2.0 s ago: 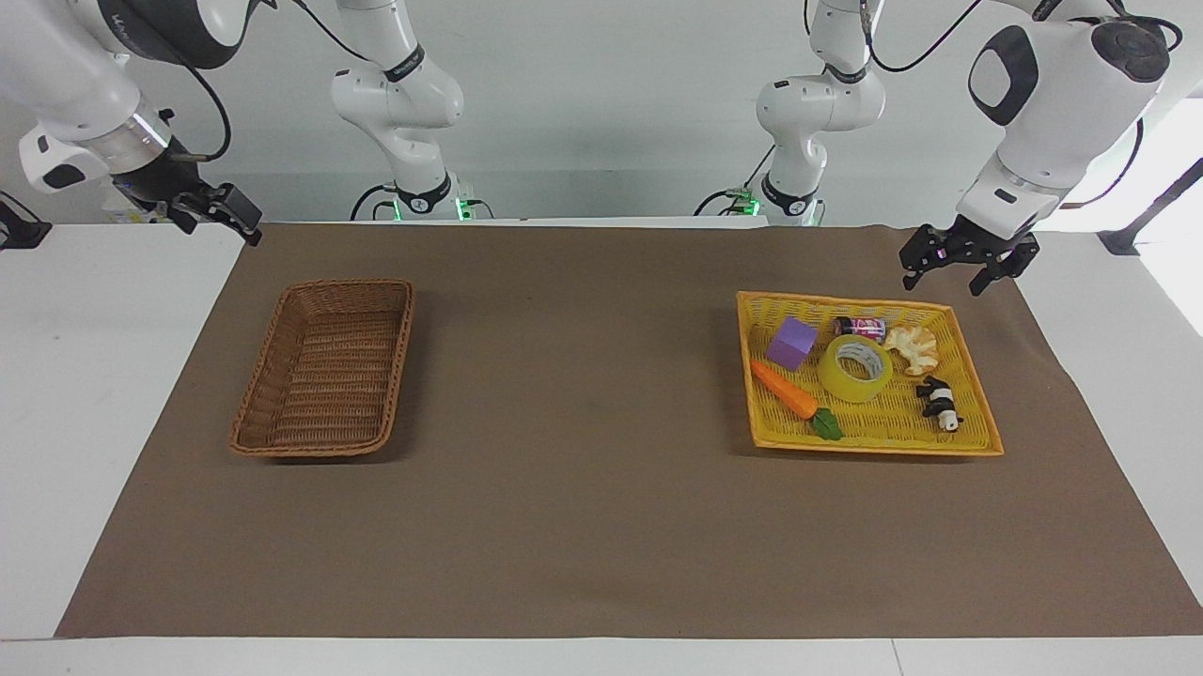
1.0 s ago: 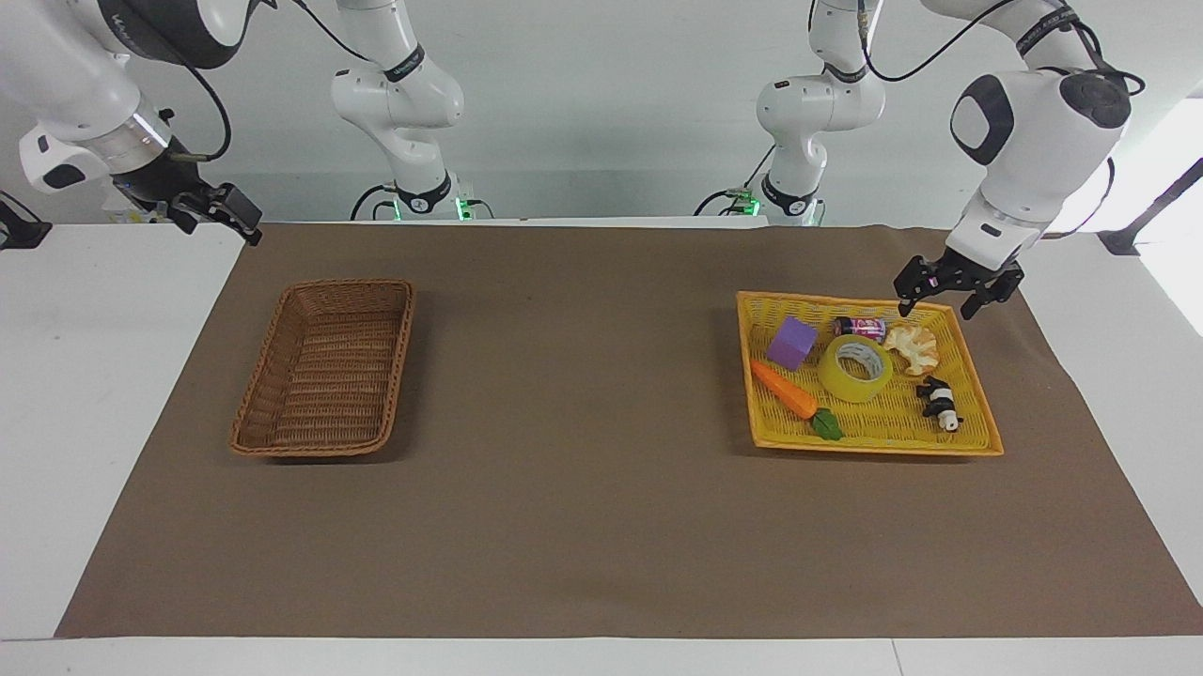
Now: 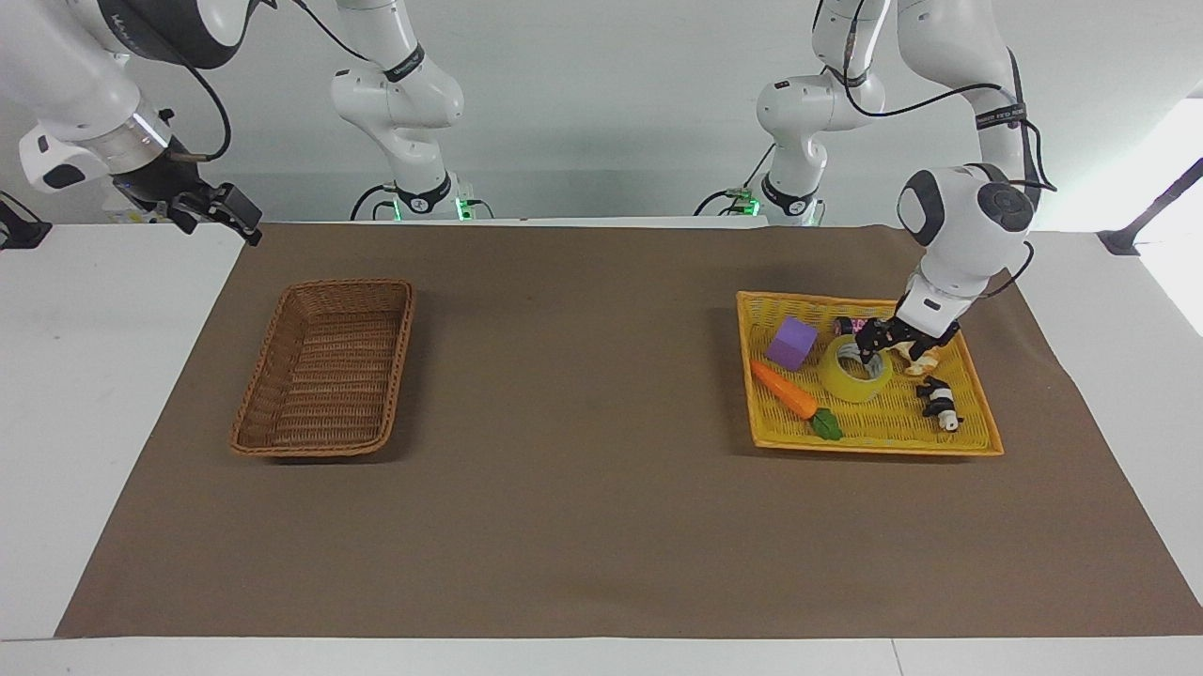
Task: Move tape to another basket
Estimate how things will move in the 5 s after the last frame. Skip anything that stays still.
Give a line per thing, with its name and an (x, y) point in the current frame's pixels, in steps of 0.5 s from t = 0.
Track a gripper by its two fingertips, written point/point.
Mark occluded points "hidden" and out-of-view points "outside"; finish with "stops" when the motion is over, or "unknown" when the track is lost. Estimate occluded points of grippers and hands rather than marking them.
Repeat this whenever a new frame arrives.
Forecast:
yellow tape roll: (855, 368) (855, 368) (855, 368) (855, 368) (878, 368) (808, 350) (687, 316) (631, 285) stops
robot's left gripper: (866, 362)/(911, 358) (863, 367)/(897, 362) (864, 372)/(888, 368) (869, 373)/(878, 371) (893, 372)/(903, 370) (825, 363)/(835, 362) (696, 325)/(706, 324) (639, 292)/(650, 292) stops
robot's right gripper: (194, 228)/(254, 239) (194, 228)/(254, 239) (194, 228)/(254, 239) (194, 228)/(254, 239) (194, 228)/(254, 239) (194, 228)/(254, 239) (194, 228)/(254, 239) (242, 238)/(299, 229) (352, 255)/(391, 226) (482, 281)/(515, 248) (549, 284)/(586, 251)

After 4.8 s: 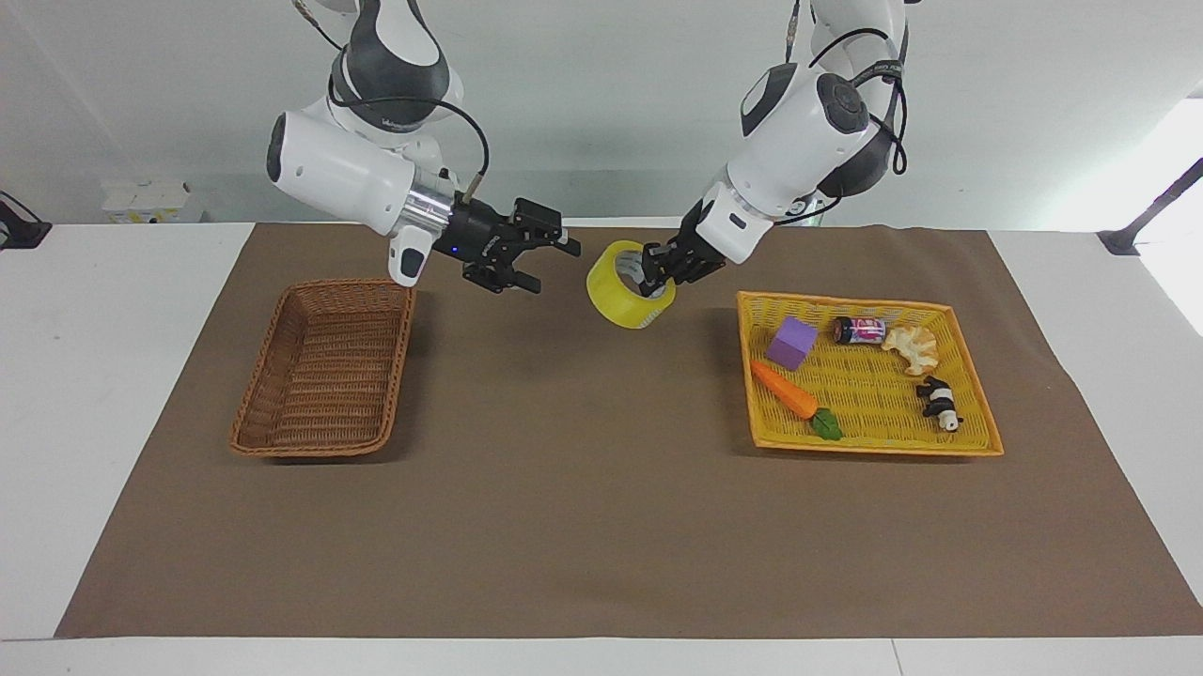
yellow tape roll: (630, 284) (632, 284) (634, 284) (635, 284) (637, 284) (639, 284) (639, 284) (596, 296) (446, 310) (352, 323) (349, 333)
robot's left gripper: (644, 294)/(654, 293) (645, 292)/(656, 292) (647, 293)/(658, 293) (648, 293)/(659, 292) (648, 291)/(659, 291) (652, 292)/(662, 291) (650, 291)/(664, 291) (678, 273)/(726, 271) (850, 295)/(897, 285) (945, 293)/(998, 291) (950, 294)/(1006, 290)
robot's right gripper: (541, 286)/(578, 251) (573, 284)/(611, 253) (579, 289)/(616, 260) (593, 284)/(631, 254) (599, 283)/(633, 256) (604, 285)/(626, 268) (604, 285)/(626, 268) (567, 296)/(588, 281) (404, 314)/(421, 301) (310, 319)/(324, 309) (323, 335)/(338, 322)

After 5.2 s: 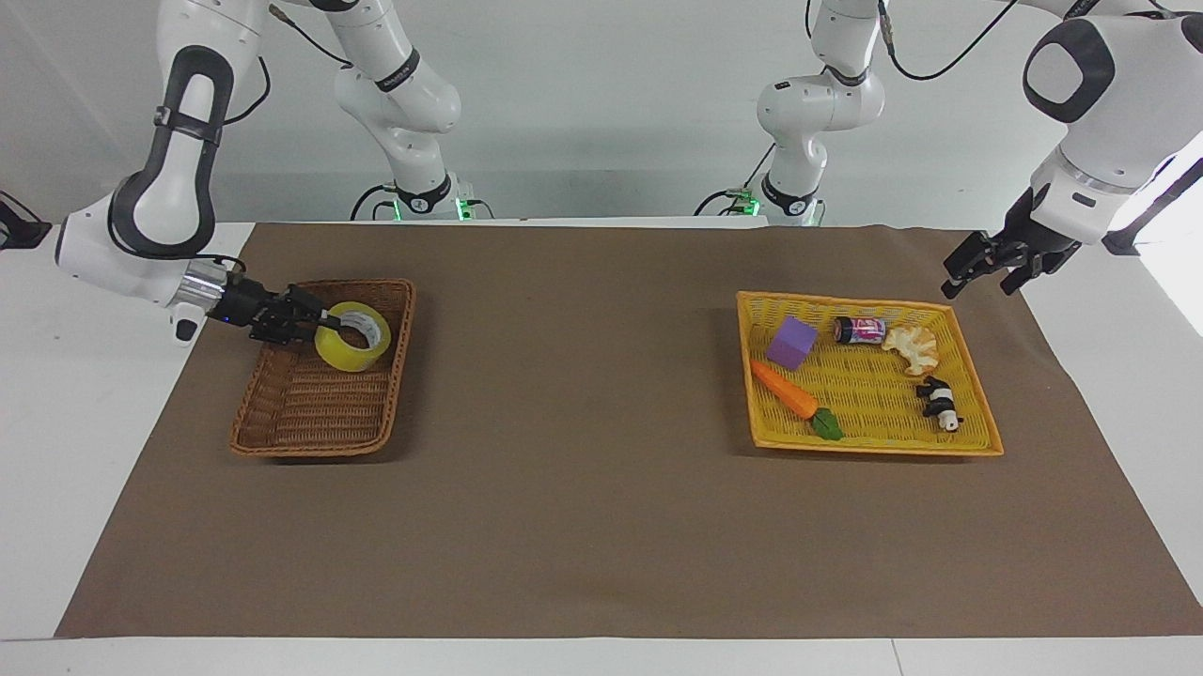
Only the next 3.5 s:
robot's left gripper: (950, 294)/(1006, 290) (949, 294)/(1004, 290) (949, 291)/(1006, 287) (934, 278)/(991, 276) (936, 270)/(994, 269) stops
robot's right gripper: (324, 338)/(339, 325) (304, 344)/(331, 325) (257, 351)/(303, 324) (228, 304)/(286, 291) (205, 230)/(268, 226) (209, 236)/(275, 238) (193, 233)/(262, 237) (194, 233)/(262, 238)

